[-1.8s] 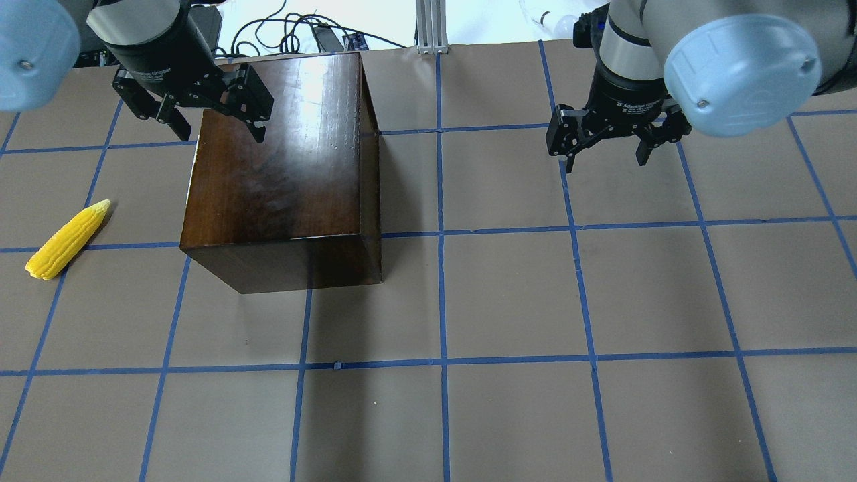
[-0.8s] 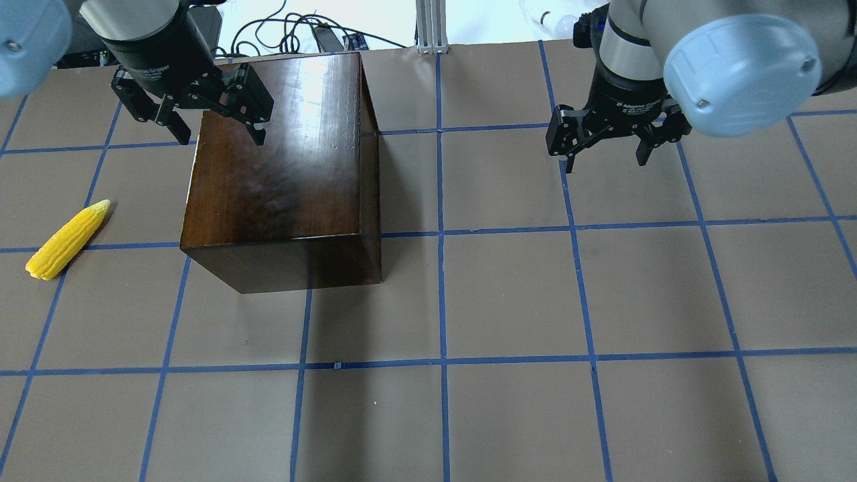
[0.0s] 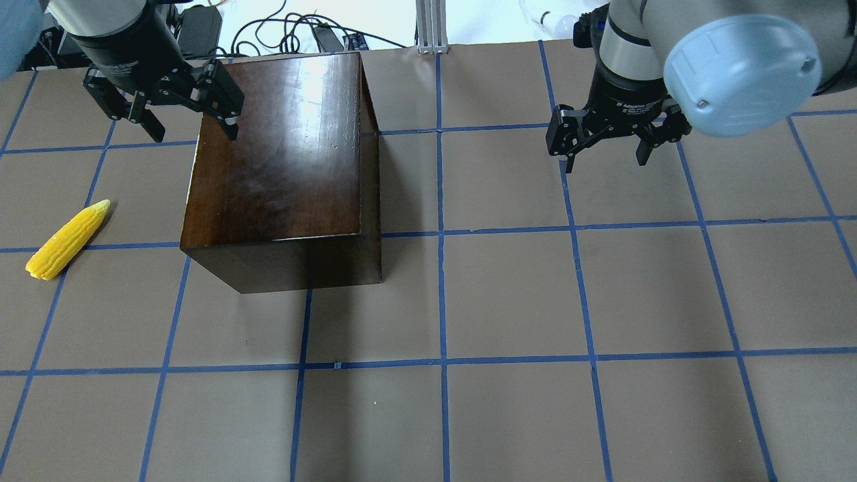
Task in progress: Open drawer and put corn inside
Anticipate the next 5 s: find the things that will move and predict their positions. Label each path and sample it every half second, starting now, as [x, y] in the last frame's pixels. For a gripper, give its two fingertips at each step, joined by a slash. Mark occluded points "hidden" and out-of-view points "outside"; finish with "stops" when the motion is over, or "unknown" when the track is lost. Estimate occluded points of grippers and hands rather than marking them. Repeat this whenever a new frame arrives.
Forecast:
robot's left gripper: [165, 138]/[232, 136] [126, 141]/[188, 139] [105, 152]/[159, 146] [108, 161]/[155, 152] [123, 165]/[166, 154] [139, 172]/[180, 159] [146, 176]/[186, 164] [150, 177]/[189, 166] [162, 180]/[198, 168] [167, 183]/[203, 170] [171, 184]/[206, 172]

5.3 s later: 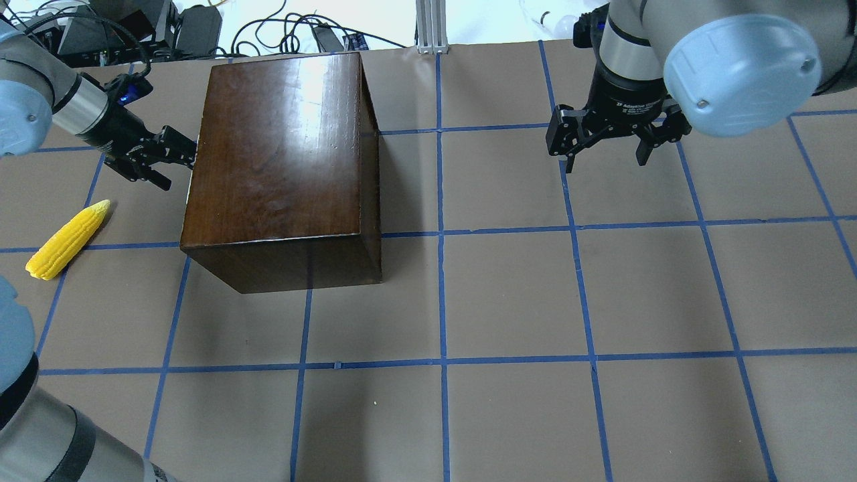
wooden drawer with pale interior: [273, 171] [273, 171] [270, 171] [265, 172] [256, 173] [239, 174] [224, 176] [210, 178] stops
robot's left gripper: [173, 186]/[207, 174] [172, 187]/[207, 174] [170, 183]/[205, 172] [162, 183]/[199, 172] [151, 183]/[189, 172] [136, 186]/[174, 174] [121, 189]/[159, 176] [105, 193]/[144, 180] [99, 193]/[138, 179] stops

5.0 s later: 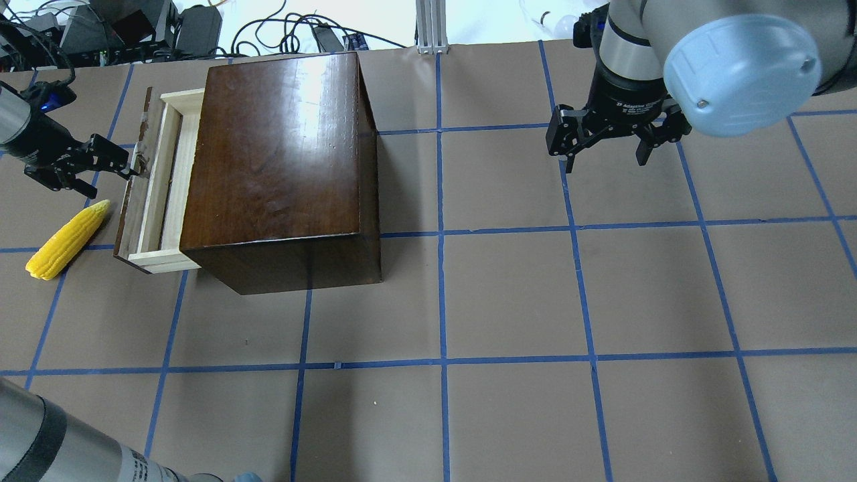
yellow corn cob: [67, 241] [67, 241] [67, 241] [67, 241] [67, 241] [67, 241] [67, 241] [67, 241] [65, 239] [63, 237] [54, 227]
robot's left gripper: [98, 194]/[137, 181] [91, 195]/[130, 181] [85, 191]/[125, 178] [43, 193]/[90, 190] [21, 211]/[62, 220] [24, 229]/[60, 240] [41, 237]/[75, 247] [47, 241]/[80, 249] [59, 245]/[75, 249] [58, 244]/[73, 248] [50, 235]/[64, 239]

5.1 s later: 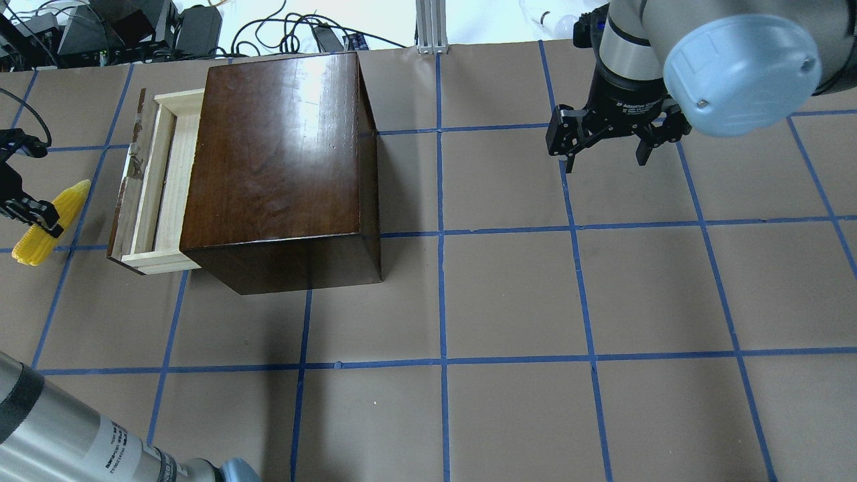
yellow corn cob: [51, 224] [36, 191] [31, 158] [72, 132] [123, 131] [149, 142] [165, 156] [180, 170] stops
robot's left gripper: [46, 230]/[59, 233] [30, 201]/[42, 203] [21, 166]/[36, 168] [69, 142]/[86, 142] [127, 142]/[143, 139] [145, 157]/[160, 154] [137, 158]/[171, 150] [119, 147]/[173, 136] [132, 126]/[192, 116] [190, 133]/[257, 129] [193, 156]/[263, 153]

